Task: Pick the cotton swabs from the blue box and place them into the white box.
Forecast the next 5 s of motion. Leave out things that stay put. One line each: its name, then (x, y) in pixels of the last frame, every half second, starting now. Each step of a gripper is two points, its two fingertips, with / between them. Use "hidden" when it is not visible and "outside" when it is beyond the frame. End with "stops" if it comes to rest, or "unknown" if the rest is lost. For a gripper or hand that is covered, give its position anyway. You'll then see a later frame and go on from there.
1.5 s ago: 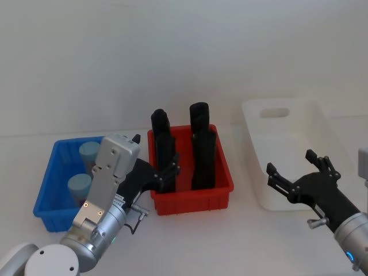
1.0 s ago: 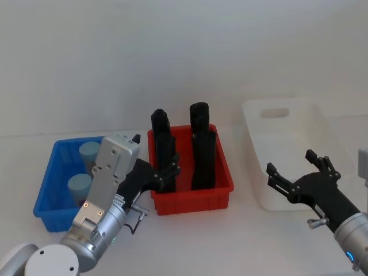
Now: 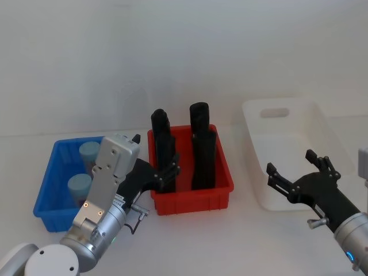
robot's left gripper: (138, 140)/(175, 157) (138, 140)/(175, 157) (138, 140)/(175, 157) (138, 140)/(175, 157) (132, 139)/(169, 155) (108, 146)/(145, 157) (79, 158)/(115, 166) (63, 168)/(98, 175) (61, 174)/(94, 181) (64, 179)/(96, 185) (68, 182)/(94, 186)

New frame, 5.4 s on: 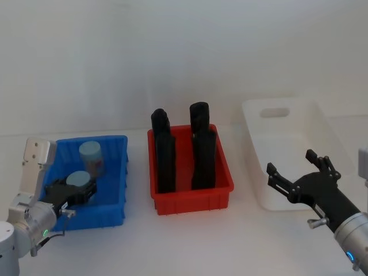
cotton swab jar with light blue lid: (81, 189) (91, 172) (107, 156) (138, 153) (169, 150) (182, 151) (186, 151) stops
robot's left gripper: (70, 180)/(92, 183) (76, 161)/(98, 166) (95, 140)/(117, 148) (125, 133)/(146, 144) (162, 131)/(181, 145) (176, 131)/(195, 147) (180, 131)/(199, 147) stops
robot's right gripper: (269, 167)/(307, 153) (269, 167)/(307, 153) (269, 167)/(307, 153) (269, 167)/(307, 153) (269, 167)/(307, 153) (266, 168)/(303, 154) (245, 177)/(279, 157) (214, 186)/(246, 159) (199, 185)/(229, 156) (187, 181)/(216, 153) (174, 179)/(203, 151)

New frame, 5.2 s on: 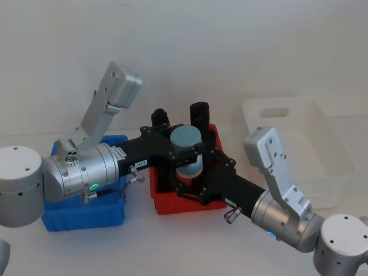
cotton swab jar with light blue lid: (187, 151) (186, 152) (186, 159) (203, 155) (221, 151) (256, 142) (294, 134) (308, 131) (296, 143) (271, 165) (271, 166)
robot's right gripper: (171, 179)/(199, 151) (169, 171)/(188, 152) (167, 170)/(185, 151) (173, 168)/(192, 149) (193, 161)/(213, 144) (237, 147)/(259, 134) (281, 135)/(304, 126) (295, 131)/(318, 125) (291, 134)/(315, 128) (286, 136)/(318, 128) (288, 132)/(321, 123)

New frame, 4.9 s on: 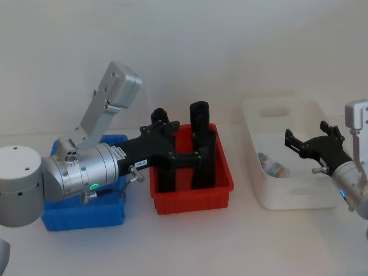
robot's left gripper: (177, 127)/(204, 152) (177, 127)/(204, 152) (170, 129)/(199, 153) (159, 132)/(191, 154) (147, 136)/(182, 156) (138, 140)/(175, 157) stops
robot's right gripper: (288, 132)/(320, 124) (289, 131)/(322, 122) (286, 138)/(320, 128) (280, 149)/(315, 138) (273, 161)/(310, 148) (269, 167)/(307, 154) (269, 167)/(307, 153) (269, 167)/(307, 153) (267, 165)/(303, 151) (254, 159)/(287, 144) (230, 154)/(259, 138)

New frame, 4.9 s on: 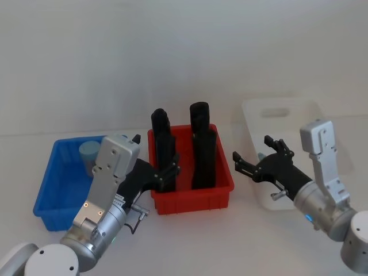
black rolled bundle: (204, 160) (204, 160) (203, 159) (202, 159) (202, 155) (205, 136) (216, 115) (240, 100) (271, 97) (290, 107) (299, 140)
robot's right gripper: (234, 155)/(265, 139) (208, 153)/(235, 135) (192, 153)/(217, 135) (185, 151)/(205, 136) (186, 144)/(198, 135) (192, 119)/(202, 112) (206, 95)/(216, 89) (231, 79)/(243, 74) (266, 74)/(279, 70) (290, 82)/(304, 78) (291, 98)/(309, 93)

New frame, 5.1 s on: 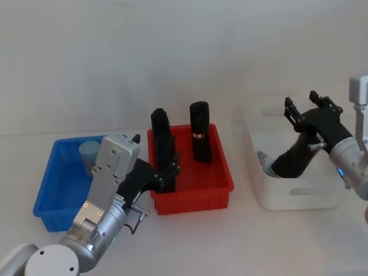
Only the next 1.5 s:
black rolled bundle: (298, 154) (301, 166) stops
robot's right gripper: (287, 101)/(308, 95) (275, 108)/(309, 97) stops

